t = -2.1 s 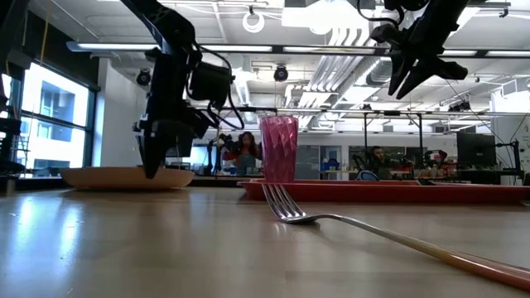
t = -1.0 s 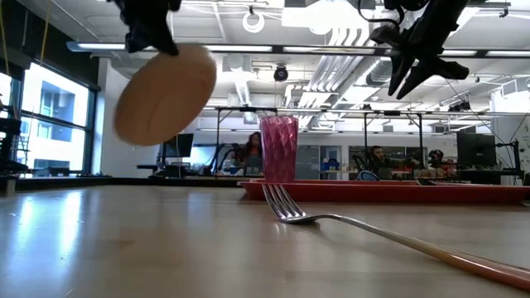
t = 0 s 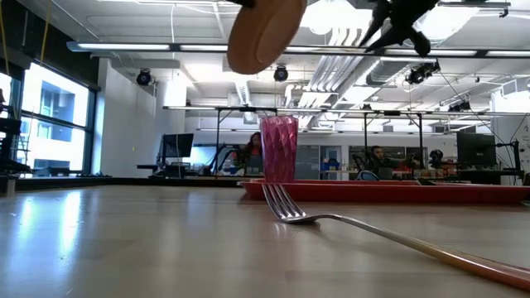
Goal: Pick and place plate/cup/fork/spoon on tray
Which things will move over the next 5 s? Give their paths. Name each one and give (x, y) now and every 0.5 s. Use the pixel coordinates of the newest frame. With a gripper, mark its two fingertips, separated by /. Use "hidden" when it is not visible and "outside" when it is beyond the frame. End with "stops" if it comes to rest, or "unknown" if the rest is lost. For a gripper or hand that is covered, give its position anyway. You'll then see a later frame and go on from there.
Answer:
orange plate: (267, 22) (303, 31) (314, 55) (315, 73) (315, 81) (315, 83) (316, 82) (329, 81) (350, 105) (377, 137) (370, 157)
robot's left gripper: (254, 7)/(254, 7) (270, 32)/(270, 32) (249, 66)/(248, 67) (236, 78)/(235, 78) (237, 86)/(237, 86) (238, 86)/(237, 86) (242, 84)/(242, 84) (251, 81)/(239, 84) (246, 83)/(232, 88) (245, 93)/(235, 96) (242, 100)/(235, 103)
robot's right gripper: (360, 47)/(364, 52) (380, 11)/(383, 17) (386, 32)/(390, 38) (384, 67)/(390, 72) (380, 84)/(387, 89) (381, 93)/(388, 98) (383, 97)/(384, 97) (389, 99)/(389, 99) (409, 113)/(409, 113) (426, 125)/(426, 125) (420, 148)/(420, 148)

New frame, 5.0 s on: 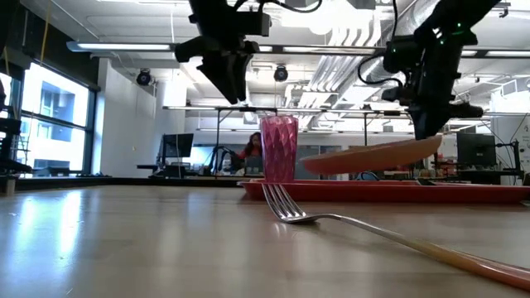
orange plate: (370, 157) (366, 171) (363, 177) (361, 178) stops
robot's left gripper: (242, 100)/(235, 103) (242, 102)/(235, 105) (248, 101)/(243, 103) (246, 103)/(242, 106) (246, 103)/(242, 106) (246, 103)/(242, 106) (243, 103)/(240, 106) (213, 110)/(210, 112) (184, 105)/(181, 104) (183, 70)/(179, 65) (178, 65)/(174, 60)
robot's right gripper: (420, 148)/(420, 148) (415, 168)/(415, 168) (419, 177)/(419, 177) (418, 177)/(418, 177) (419, 177)/(419, 177) (418, 177)/(424, 179) (393, 145)/(399, 147) (364, 105)/(368, 110) (323, 6)/(325, 14) outside (293, 12)/(297, 17)

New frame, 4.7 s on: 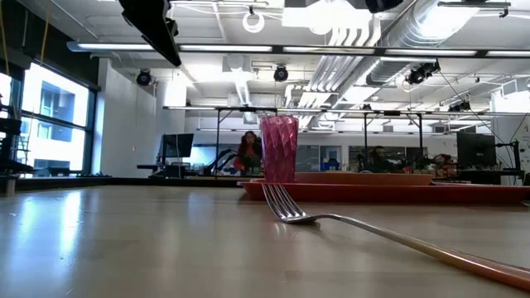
metal fork with orange handle: (402, 238) (402, 238) (402, 238) (402, 238) (402, 238) (402, 238) (414, 239) (412, 227) (361, 154) (373, 97) (403, 114)
robot's right gripper: outside (315, 51)/(320, 56) (348, 137)/(355, 141) (314, 174)/(344, 190) (323, 196)/(353, 209) (334, 224)/(357, 232) (356, 234)/(358, 234) (343, 205)/(344, 205) (312, 143)/(312, 143) (340, 93)/(340, 93) (353, 69)/(353, 69)

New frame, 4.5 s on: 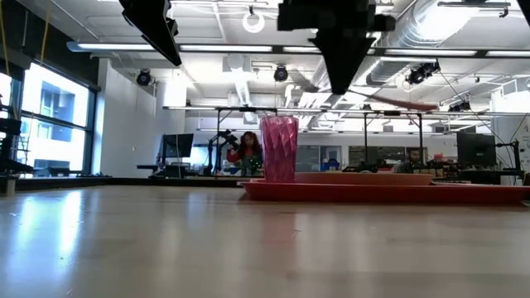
metal fork with orange handle: (373, 97) (403, 114) (433, 131) (464, 148) (448, 159) (442, 170) (442, 181) stops
robot's left gripper: (179, 65)/(176, 59) (181, 66)/(178, 62) (190, 62)/(188, 60) (203, 59)/(204, 56) (213, 56)/(216, 53) stops
robot's right gripper: (340, 93)/(340, 93) (353, 69)/(353, 69) (428, 93)/(428, 93) (447, 142)/(447, 142) (436, 151)/(436, 151) (425, 176)/(425, 176) (427, 189)/(427, 189) (427, 195)/(427, 195) (425, 192)/(426, 192) (424, 192)/(430, 192) (420, 177)/(426, 178)

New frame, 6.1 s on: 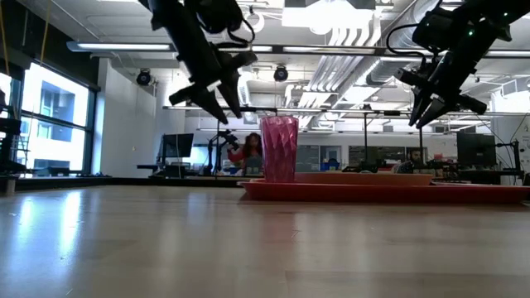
orange plate: (360, 180) (360, 180) (360, 180) (360, 180) (360, 180) (358, 180) (352, 180) (337, 180) (321, 180) (306, 179) (294, 179)
metal fork with orange handle: (442, 185) (442, 185) (442, 185) (442, 185) (442, 185) (440, 185) (435, 185) (421, 185) (406, 185) (391, 184) (378, 184)
red tray: (386, 191) (386, 191) (386, 191) (386, 191) (386, 191) (382, 191) (375, 192) (356, 192) (335, 192) (316, 192) (300, 192)
pink faceted cup: (279, 151) (279, 151) (279, 151) (279, 151) (279, 151) (276, 151) (271, 151) (260, 151) (248, 151) (237, 151) (228, 151)
metal spoon: (447, 184) (447, 184) (447, 184) (447, 184) (447, 184) (446, 184) (441, 184) (430, 184) (418, 184) (405, 184) (392, 183)
robot's left gripper: (228, 123)/(238, 118) (226, 158)/(238, 155) (233, 181)/(245, 177) (233, 180)/(245, 177) (237, 193)/(249, 189) (235, 194)/(247, 191) (226, 197)/(233, 195) (210, 197)/(217, 196) (193, 194)/(199, 193) (177, 198)/(184, 197) (172, 195)/(179, 194)
robot's right gripper: (411, 127)/(416, 129) (411, 127)/(416, 129) (411, 127)/(416, 129) (411, 127)/(416, 129) (411, 127)/(416, 129) (411, 127)/(416, 129) (411, 127)/(416, 129) (411, 127)/(416, 129) (411, 127)/(416, 129) (409, 127)/(414, 129) (423, 134)/(429, 137)

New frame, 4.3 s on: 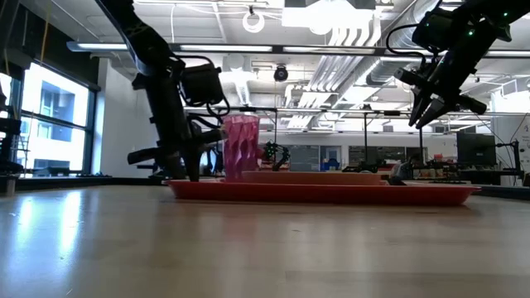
orange plate: (311, 180) (299, 179) (286, 179) (283, 178) stops
metal fork with orange handle: (397, 185) (383, 184) (370, 184) (366, 184) (367, 184) (366, 184) (364, 183) (363, 183) stops
red tray: (322, 192) (307, 192) (291, 191) (286, 191) (288, 190) (289, 190) (290, 189) (288, 189) (286, 189) stops
pink faceted cup: (240, 151) (231, 151) (222, 151) (220, 150) (221, 150) (221, 150) (220, 149) (218, 150) stops
metal spoon: (410, 184) (397, 183) (384, 183) (380, 183) (381, 183) (380, 183) (376, 182) (374, 182) stops
robot's left gripper: (181, 195)/(188, 194) (175, 199)/(183, 198) (161, 189)/(168, 189) (164, 188)/(171, 187) (165, 188)/(172, 187) (165, 187)/(173, 187) (168, 187)/(175, 186) (168, 187)/(175, 186) (162, 187)/(175, 186) (156, 188)/(170, 187) (158, 184)/(172, 184)
robot's right gripper: (411, 127)/(416, 129) (418, 132)/(424, 135) (422, 136)/(429, 138) (411, 161)/(418, 163) (403, 182)/(410, 183) (403, 190)/(410, 192) (395, 189)/(402, 190) (392, 187)/(398, 189) (389, 186)/(399, 189) (388, 186)/(398, 189) (382, 172)/(392, 176)

